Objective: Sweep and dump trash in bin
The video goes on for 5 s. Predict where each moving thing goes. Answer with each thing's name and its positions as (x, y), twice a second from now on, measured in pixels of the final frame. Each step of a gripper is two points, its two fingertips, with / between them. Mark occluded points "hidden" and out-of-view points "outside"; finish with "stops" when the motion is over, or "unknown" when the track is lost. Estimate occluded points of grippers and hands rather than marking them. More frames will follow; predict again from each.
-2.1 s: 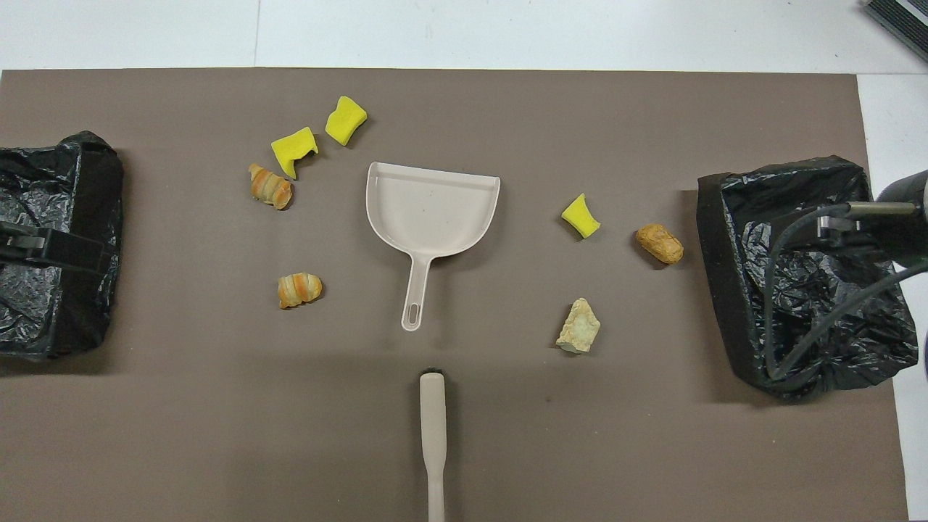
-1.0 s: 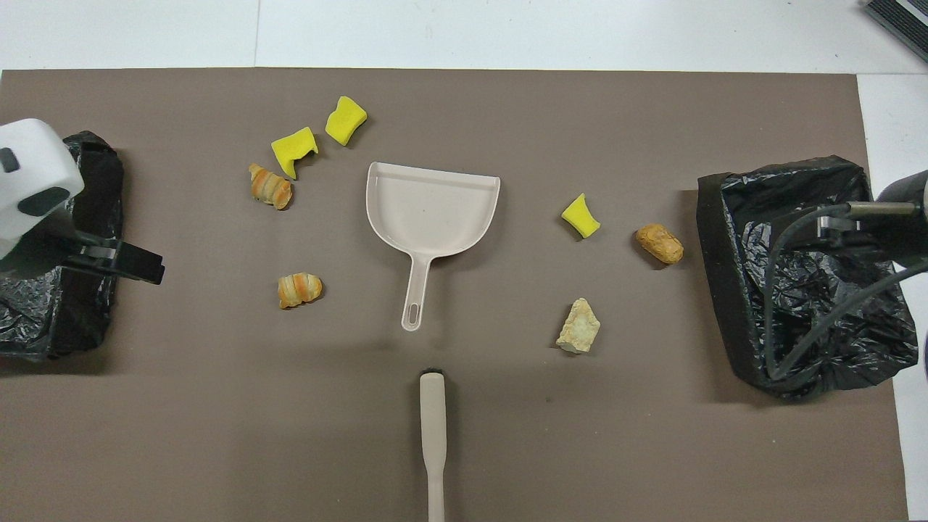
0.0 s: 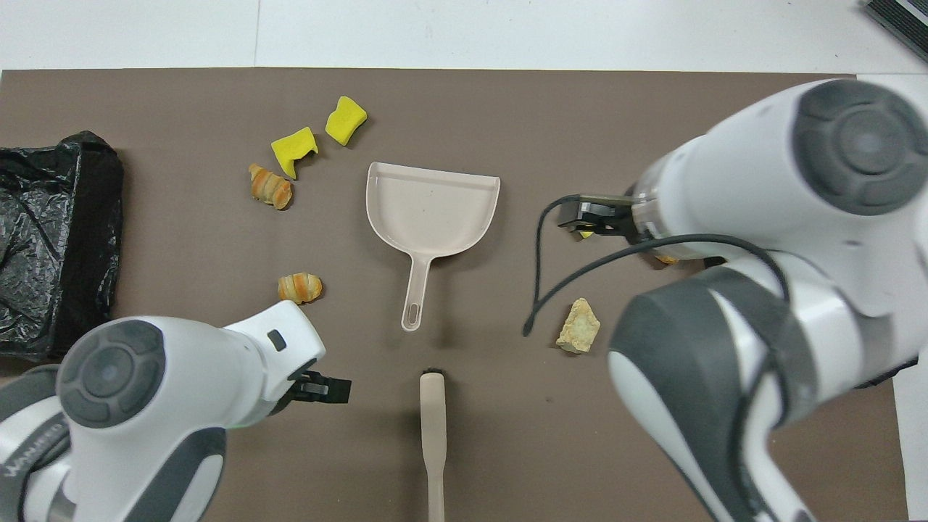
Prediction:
beige dustpan: (431, 223) (431, 223) (431, 223) (431, 223) (434, 219) (444, 190) (460, 172) (473, 178) (468, 186) (462, 194) (460, 201)
beige hand brush: (434, 454) (434, 454) (434, 454) (434, 454) (434, 453) (398, 434) (323, 357) (258, 263) (233, 205) (268, 196) (336, 223)
yellow-green sponge piece: (294, 149) (294, 149) (294, 149) (294, 149) (294, 149) (294, 149) (294, 149) (294, 149) (294, 149) (322, 156) (376, 168)
striped croissant piece: (270, 186) (270, 186) (270, 186) (270, 186) (270, 186) (270, 186) (270, 186) (270, 186) (270, 186) (301, 201) (365, 232)
robot's left gripper: (334, 386)/(272, 377) (424, 454)/(366, 443) (460, 513)/(403, 502) (463, 507)/(410, 498) (445, 501)/(428, 499) (419, 506)/(403, 505) (326, 405)/(309, 405) (267, 298)/(250, 298) (221, 233)/(205, 232) (245, 222)/(231, 218) (327, 256)/(314, 252)
robot's right gripper: (643, 236)/(571, 224) (495, 237)/(436, 225) (438, 265)/(384, 256) (437, 277)/(385, 270) (431, 272)/(407, 268) (449, 243)/(431, 241) (513, 203)/(498, 214) (528, 187)/(522, 204) (515, 180)/(513, 197) (509, 182)/(511, 200) (506, 188)/(507, 205)

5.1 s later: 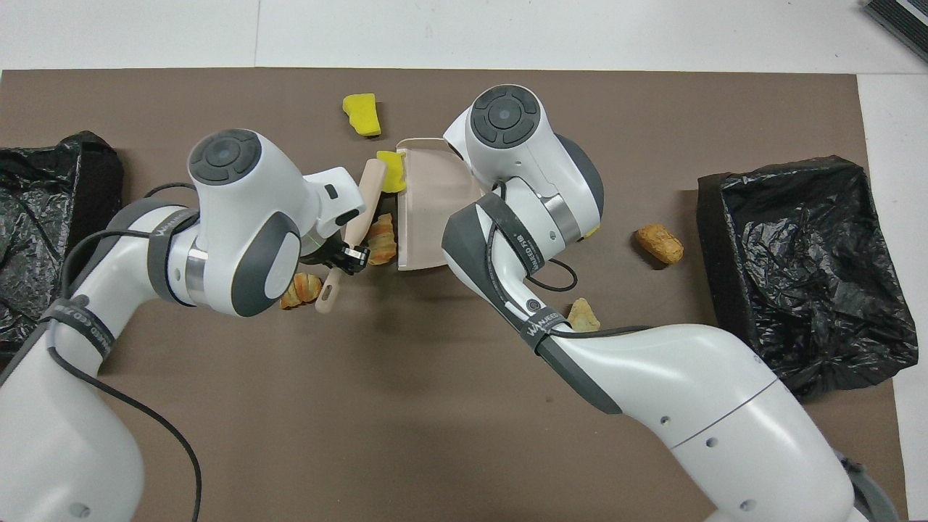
beige hand brush: (352, 229) (371, 229) (310, 173) (309, 167) (316, 173) (301, 194) (267, 167) (287, 175) (341, 211) (357, 228) (334, 254)
yellow-green sponge piece: (389, 171) (448, 219) stops
yellow-green sponge piece: (361, 113) (361, 113) (361, 113) (367, 122) (373, 133) (375, 152) (365, 148) (371, 153) (397, 177) (418, 186) (418, 175)
striped croissant piece: (380, 239) (409, 248) (397, 245) (394, 244) stops
robot's left gripper: (351, 267)/(337, 264) (378, 272)/(363, 271) (312, 217)/(296, 216) (304, 183)/(289, 180) (304, 212)/(290, 206) (285, 236)/(271, 228) (239, 202)/(224, 196) (274, 211)/(260, 205) (326, 256)/(313, 248) (352, 269)/(338, 262) (333, 291)/(316, 286)

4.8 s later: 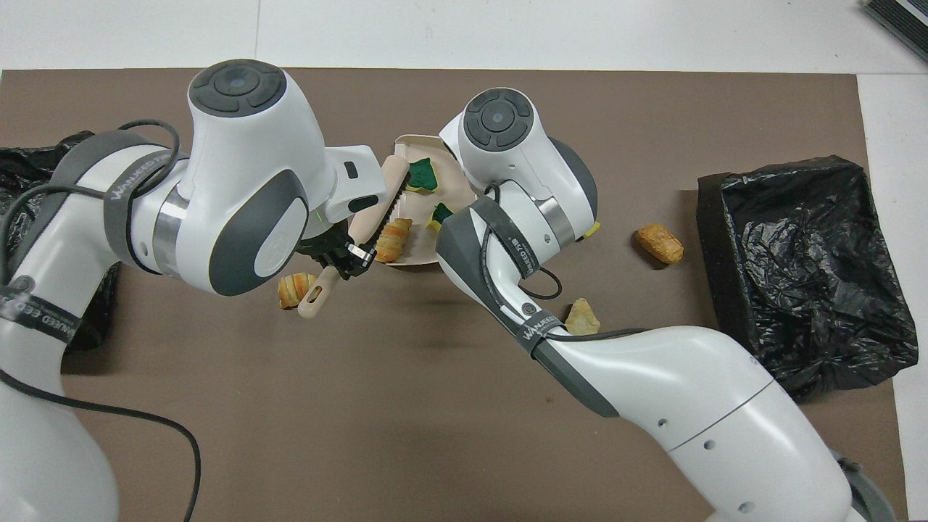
beige dustpan: (455, 202) (455, 202) (450, 204) (438, 212) (438, 212) (439, 211) (449, 204) (499, 188) (622, 194) (765, 224) (849, 259)
beige hand brush: (358, 228) (309, 281) (265, 327) (300, 324) (355, 303) (374, 293) (334, 287) (339, 317) (372, 392) (383, 421) (383, 425)
yellow-green sponge piece: (444, 218) (444, 218) (441, 220) (433, 225) (436, 217) (439, 198) (452, 190) (507, 177) (631, 182) (771, 211) (859, 242)
yellow-green sponge piece: (420, 175) (416, 175) (412, 178) (399, 186) (398, 187) (397, 185) (408, 176) (458, 160) (577, 164) (716, 191) (803, 224)
striped croissant piece: (392, 239) (390, 239) (387, 244) (388, 249) (412, 236) (432, 225) (444, 216) (498, 205) (623, 213) (764, 242) (852, 273)
striped croissant piece: (299, 290) hidden (299, 290) (319, 283) (383, 260) (416, 252) (427, 245) (483, 235) (608, 248) (748, 278) (836, 309)
robot's left gripper: (346, 271)/(330, 264) (313, 318)/(295, 319) (295, 351)/(280, 361) (321, 352)/(307, 360) (374, 336)/(359, 340) (396, 329)/(382, 332) (338, 316)/(323, 319) (364, 354)/(348, 357) (389, 434)/(373, 435) (399, 458)/(384, 461) (408, 454)/(374, 462)
robot's right gripper: (499, 193)/(498, 210) (499, 193)/(498, 210) (495, 194)/(494, 212) (484, 197)/(485, 215) (484, 198)/(485, 215) (485, 198)/(486, 215) (496, 190)/(496, 208) (547, 168)/(548, 186) (684, 171)/(688, 191) (836, 203)/(841, 223) outside

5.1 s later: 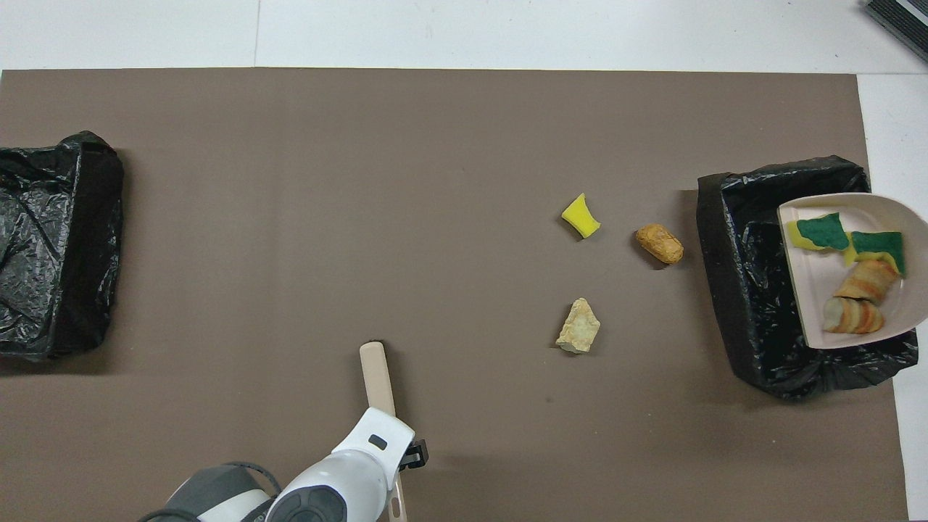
beige dustpan: (864, 267) (871, 272) (872, 277) (875, 280) (872, 279) (867, 278) hidden (887, 259) (811, 233) (706, 176) (582, 150)
yellow-green sponge piece: (876, 249) (882, 255) (887, 257) (889, 261) (868, 261) hidden (805, 286) (809, 277) hidden hidden hidden
yellow-green sponge piece: (819, 232) (821, 237) (823, 239) (823, 243) (805, 247) (787, 230) (786, 229) (786, 229) hidden hidden hidden
striped croissant piece: (869, 280) (865, 286) (839, 295) (793, 297) (777, 278) (773, 267) (773, 267) (773, 267) hidden hidden hidden
striped croissant piece: (853, 316) (848, 322) (822, 331) (768, 325) (769, 322) (770, 320) (770, 320) (770, 320) (770, 320) hidden hidden
robot's left gripper: (409, 447)/(364, 459) (385, 401)/(326, 411) (329, 321)/(268, 327) (235, 255)/(170, 254) (184, 249)/(112, 241) (173, 248)/(101, 242) stops
robot's right gripper: outside outside outside outside outside outside outside outside (921, 256)/(905, 280) (780, 230)/(757, 246) (623, 197)/(600, 204)

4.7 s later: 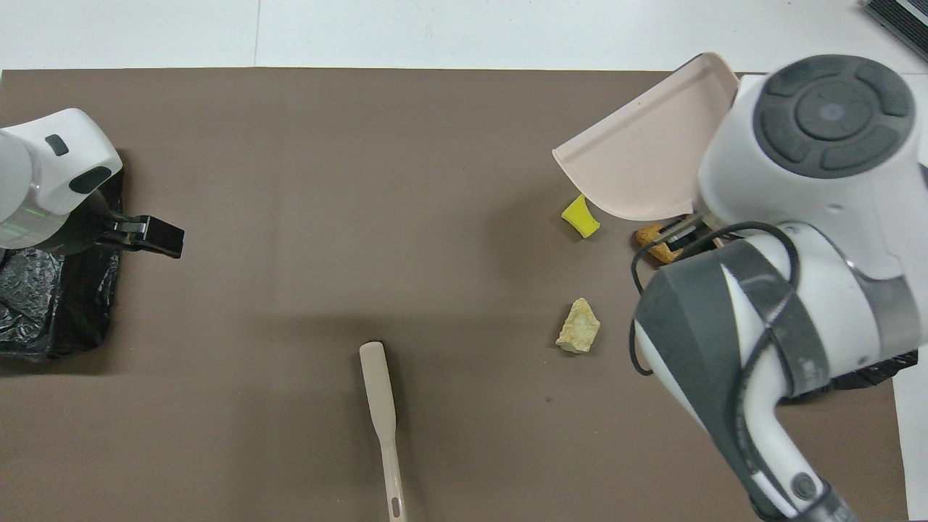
beige dustpan: (663, 155) (536, 146) (436, 185) (397, 218) (391, 230) stops
robot's left gripper: (173, 248)/(101, 242) (176, 248)/(104, 241) (168, 247)/(96, 242) (168, 248)/(96, 242) (168, 248)/(96, 242) (169, 248)/(97, 242) (159, 244)/(84, 238) (148, 236)/(71, 226) (141, 232)/(63, 222) (153, 232)/(76, 222) (314, 250)/(249, 245)
robot's right gripper: (723, 215)/(699, 227) (568, 198)/(546, 202) (449, 240)/(430, 242) (401, 271)/(382, 272) (404, 274)/(383, 275) (424, 250)/(377, 250) (589, 160)/(524, 148) (782, 194)/(696, 185) (872, 248)/(778, 243) (877, 249)/(784, 245) (866, 250)/(776, 246)

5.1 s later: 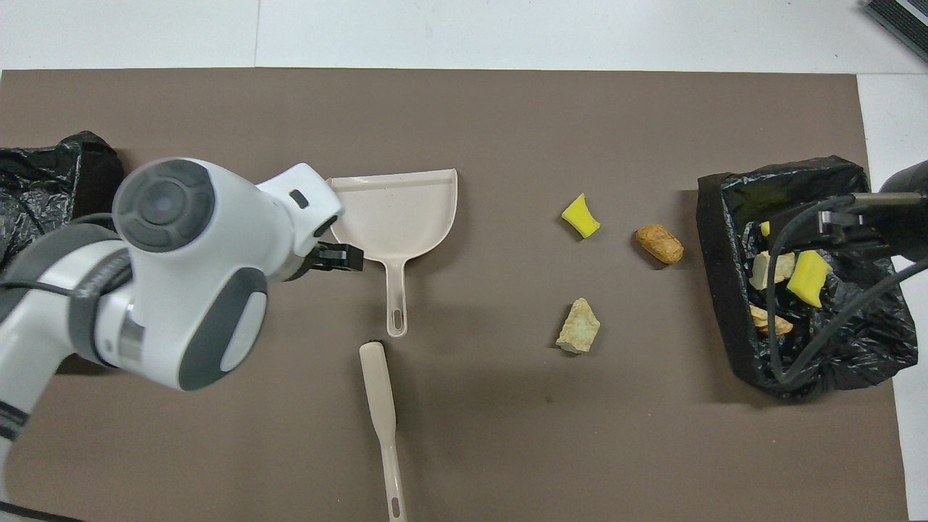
beige dustpan: (392, 231) (392, 231) (395, 231) (377, 212) (323, 185) (270, 183) (249, 214) (257, 244) (264, 264) (277, 266) (324, 263)
beige hand brush: (383, 425) (383, 425) (383, 425) (383, 425) (383, 425) (383, 425) (383, 425) (383, 425) (384, 424) (408, 404) (507, 320)
robot's left gripper: (345, 261)/(284, 256) (416, 285)/(362, 284) (411, 290)/(381, 290) (386, 282)/(368, 281) (293, 249)/(275, 243) (211, 244)/(196, 233) (164, 254)/(157, 237) (169, 282)/(165, 265) (173, 290)/(171, 272) (176, 289)/(174, 271) (209, 280)/(207, 262)
robot's right gripper: (866, 250)/(776, 246) (865, 250)/(775, 246) (847, 253)/(758, 251) (776, 327)/(692, 331) (684, 390)/(606, 406) (519, 413)/(451, 427) (425, 429)/(366, 439) (419, 456)/(367, 467) (413, 479)/(376, 488) (405, 472)/(389, 474) (486, 382)/(469, 380)

